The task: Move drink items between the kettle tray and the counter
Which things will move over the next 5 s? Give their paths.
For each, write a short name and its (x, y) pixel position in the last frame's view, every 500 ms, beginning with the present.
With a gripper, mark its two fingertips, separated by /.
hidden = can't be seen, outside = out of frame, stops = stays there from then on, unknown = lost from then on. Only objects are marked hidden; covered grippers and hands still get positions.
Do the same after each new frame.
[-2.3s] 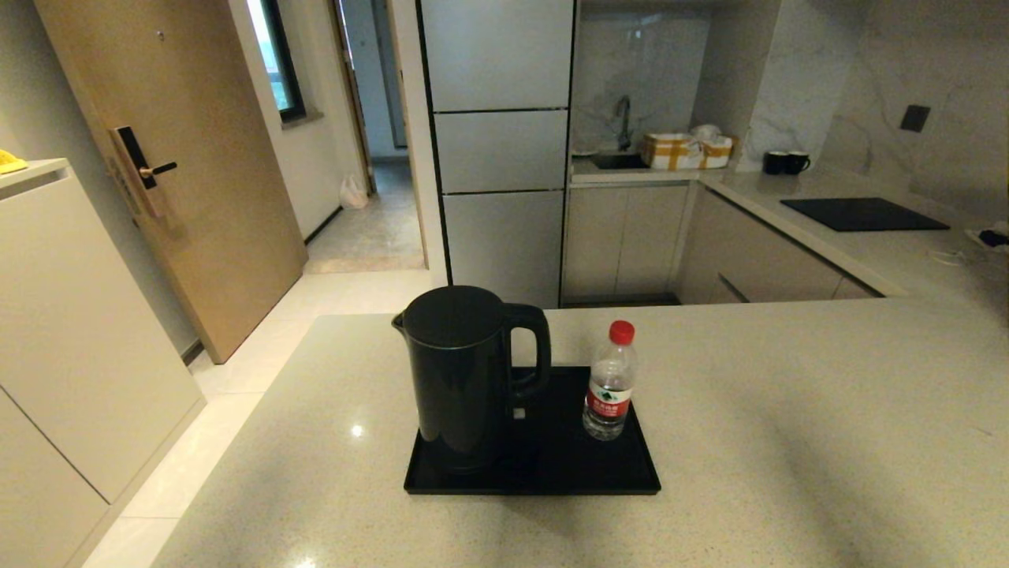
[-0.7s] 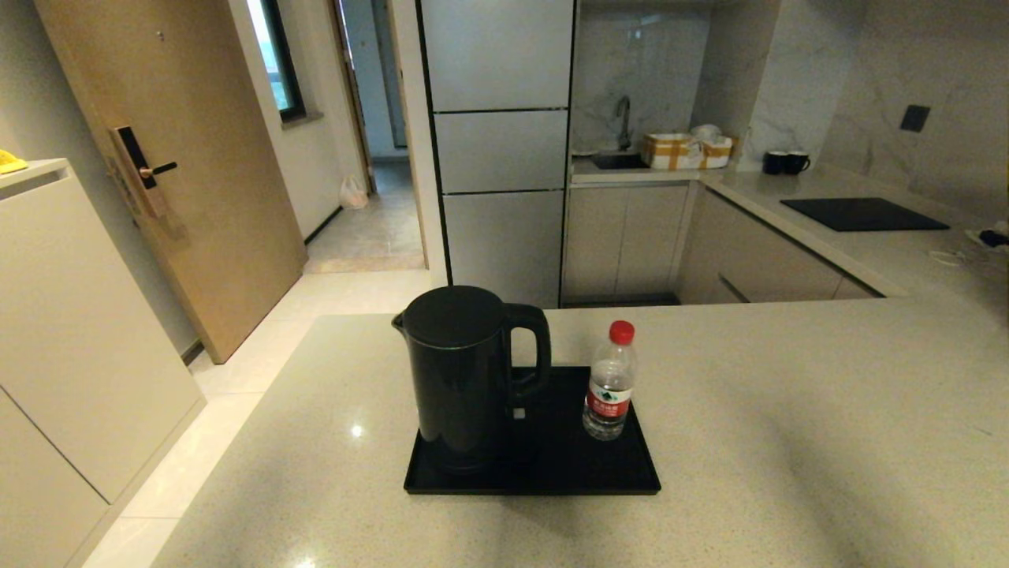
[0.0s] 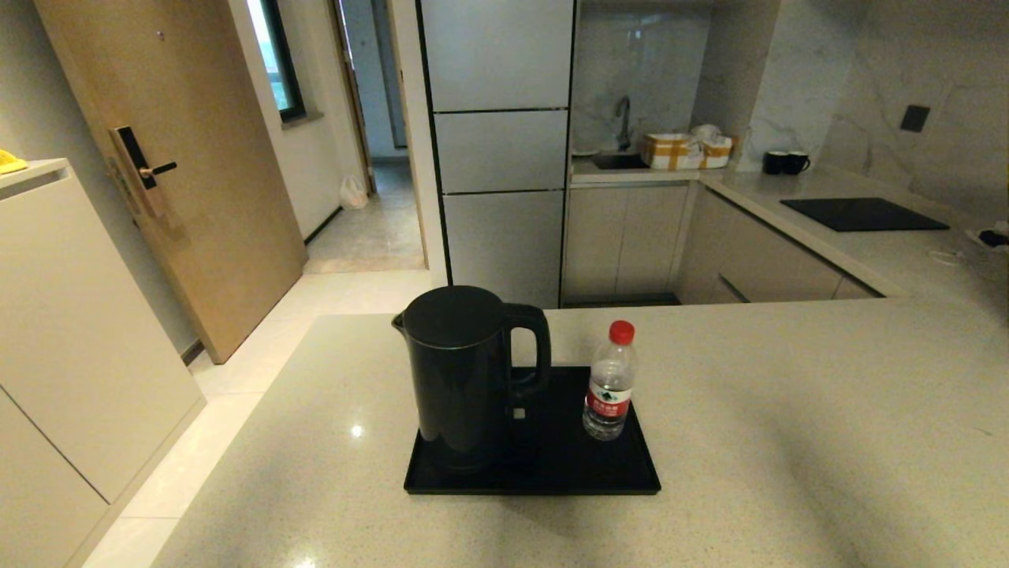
robot's right gripper: outside outside outside outside (939, 480)/(941, 479) (727, 426)/(729, 425) (655, 410)/(662, 407) (637, 425)/(675, 408) (604, 400)/(653, 382) (590, 394)/(643, 376) (582, 378)/(638, 363)

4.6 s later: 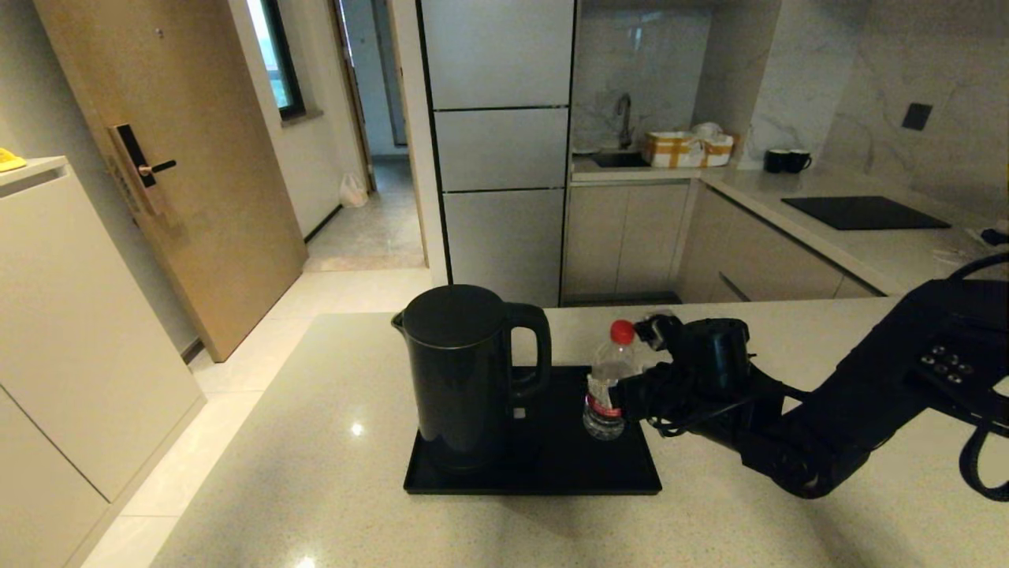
clear water bottle with red cap: (610, 383) (612, 382) (614, 385) (697, 357) (835, 366) (849, 390) (847, 404) stops
robot's right gripper: (588, 389)/(643, 373) (582, 376)/(639, 362) (593, 379)/(623, 371) (638, 349)/(670, 346) (806, 357)/(847, 362) (817, 377)/(856, 385) (813, 404)/(851, 412) (803, 414)/(865, 427) (806, 426)/(882, 436) (854, 361)/(946, 372) outside

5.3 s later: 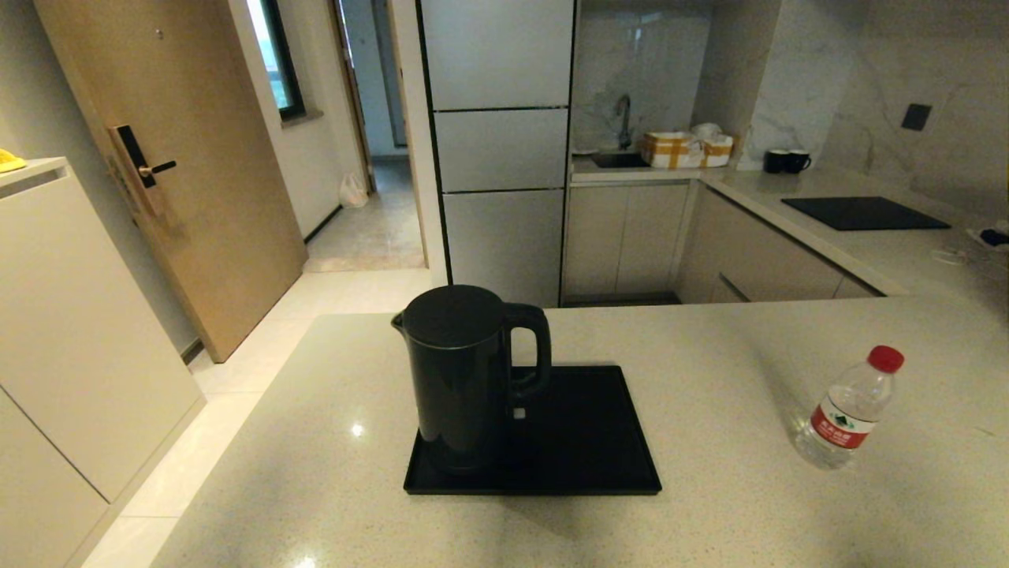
robot's right gripper: outside outside outside outside outside outside outside outside (812, 411)/(813, 411) (632, 349)/(634, 349) (589, 377)/(590, 376)

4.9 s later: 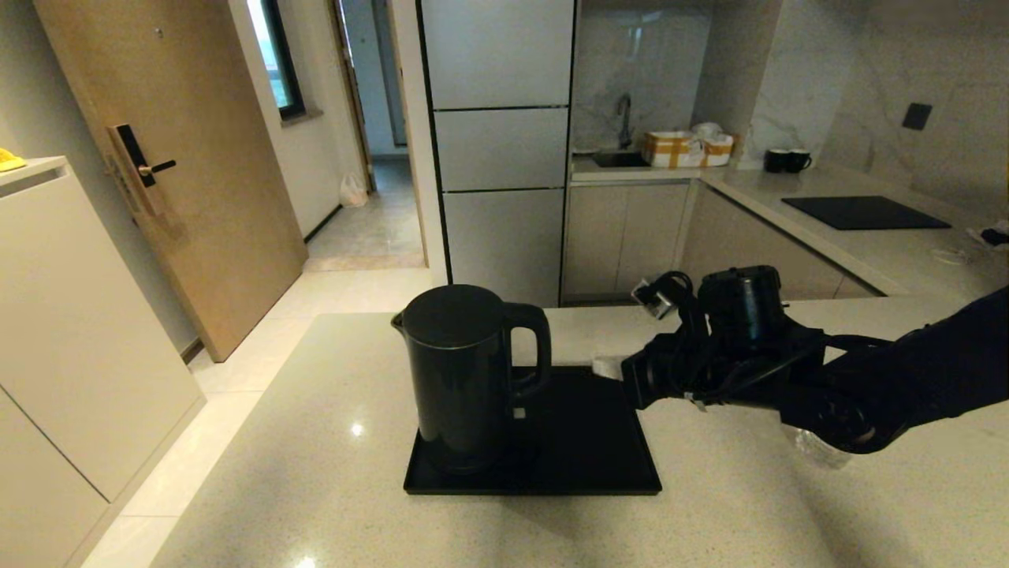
robot's right gripper: (592, 370)/(593, 369) (574, 388)/(583, 382) (552, 383)/(588, 362) (524, 388)/(575, 365) (514, 382)/(572, 363) (513, 371)/(574, 355) (509, 360)/(570, 347) (503, 362)/(563, 350) (507, 362)/(556, 352) (526, 360)/(539, 358) (529, 358)/(542, 355)

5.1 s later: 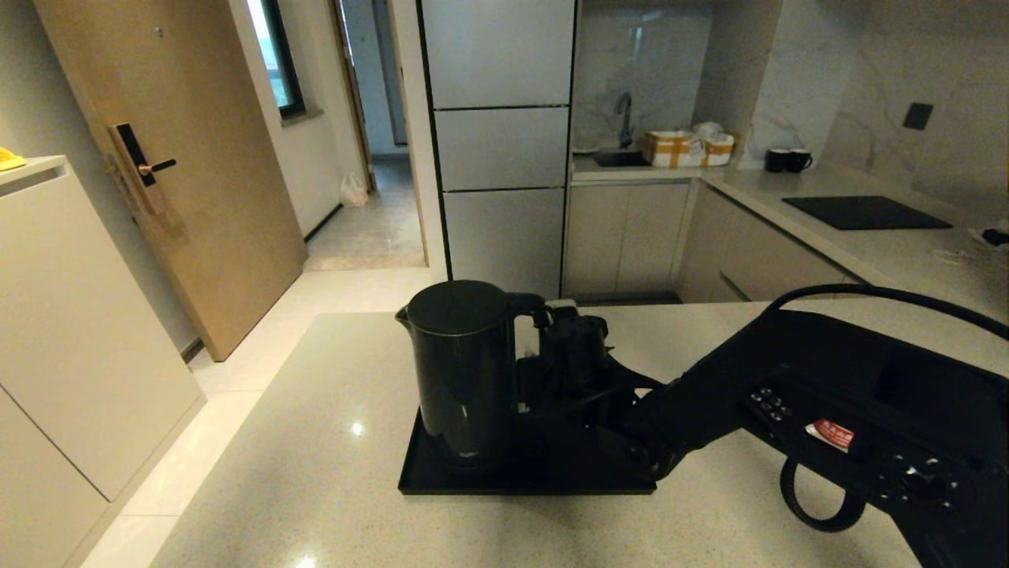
clear water bottle with red cap: (847, 410) (847, 410) (848, 411) (850, 411) (851, 412) (853, 413) (853, 413) (854, 414) (863, 427) stops
black electric kettle: (471, 369) (474, 355) (514, 335) (572, 311) (631, 287) (658, 301) (666, 303) (681, 318) (683, 337) (683, 346) (684, 348)
robot's right gripper: (531, 354)/(544, 352) (536, 325)/(550, 324) (561, 300)/(575, 299) (643, 274)/(656, 276) (679, 278)/(692, 280) (705, 294)/(718, 297) (713, 286)/(726, 289) (728, 304)/(741, 306) (728, 325)/(741, 327) (729, 338)/(742, 339) (726, 349)/(738, 351)

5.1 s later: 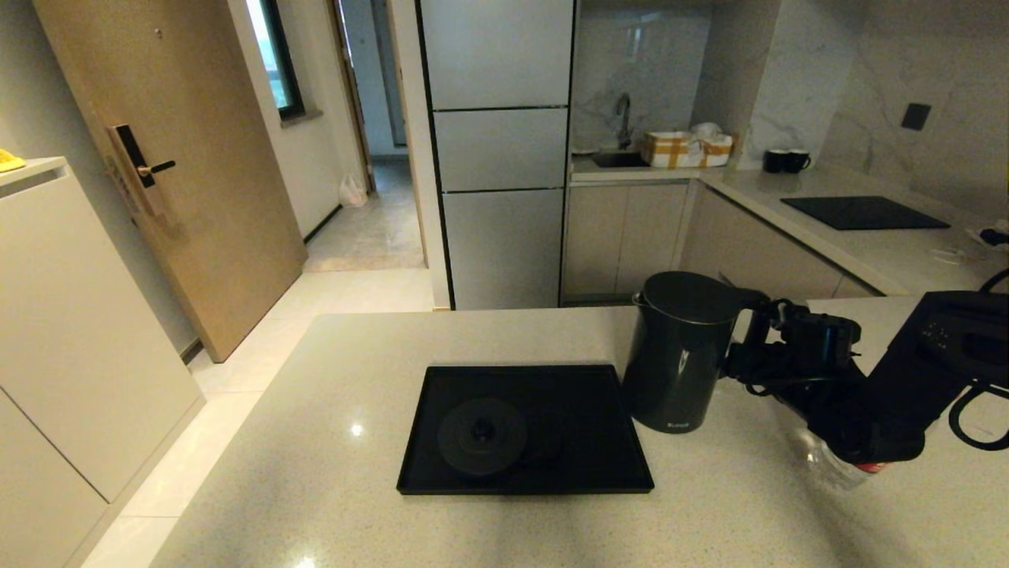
black electric kettle: (684, 349) (677, 345) (671, 342) (668, 343) stops
robot's right gripper: (725, 350)/(738, 351) (714, 355)/(727, 355) (701, 361)/(733, 362) (696, 356)/(742, 357) (696, 350)/(750, 351) (694, 348)/(752, 349) (696, 353)/(756, 354) (698, 357)/(760, 358) (698, 362)/(761, 363) (692, 357)/(758, 357) (709, 349)/(748, 347)

